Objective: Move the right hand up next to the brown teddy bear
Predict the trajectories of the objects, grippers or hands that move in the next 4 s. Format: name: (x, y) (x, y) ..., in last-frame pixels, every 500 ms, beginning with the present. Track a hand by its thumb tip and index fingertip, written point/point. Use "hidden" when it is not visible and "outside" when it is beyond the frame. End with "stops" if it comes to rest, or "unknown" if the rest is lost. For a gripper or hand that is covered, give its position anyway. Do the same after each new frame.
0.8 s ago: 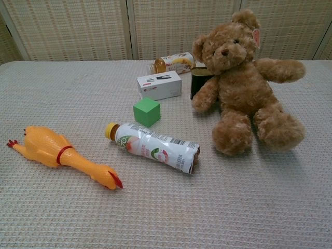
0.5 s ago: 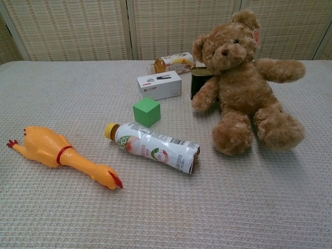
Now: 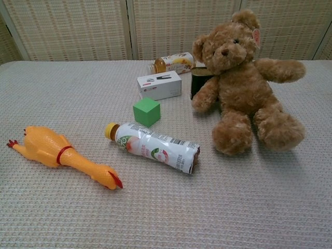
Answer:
black robot hand: outside outside (303, 86)/(292, 52) (290, 83)/(287, 62) (294, 72)/(299, 57) (292, 78)/(299, 63) (290, 83)/(298, 68) (289, 84)/(292, 64) (289, 84)/(285, 56)

